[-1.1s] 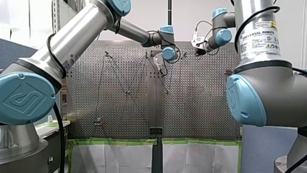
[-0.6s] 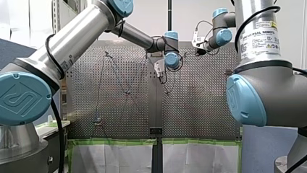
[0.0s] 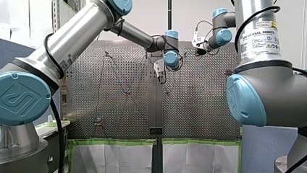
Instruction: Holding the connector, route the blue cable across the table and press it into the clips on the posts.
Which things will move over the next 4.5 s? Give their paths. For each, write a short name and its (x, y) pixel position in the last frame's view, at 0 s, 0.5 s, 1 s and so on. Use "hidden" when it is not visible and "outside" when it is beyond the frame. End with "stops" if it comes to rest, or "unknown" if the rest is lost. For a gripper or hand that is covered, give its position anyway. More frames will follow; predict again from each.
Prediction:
robot's left gripper: (175, 65) (177, 57) (178, 49) (171, 43) (172, 65) (168, 86) (166, 92) (162, 98) (157, 103) (157, 103)

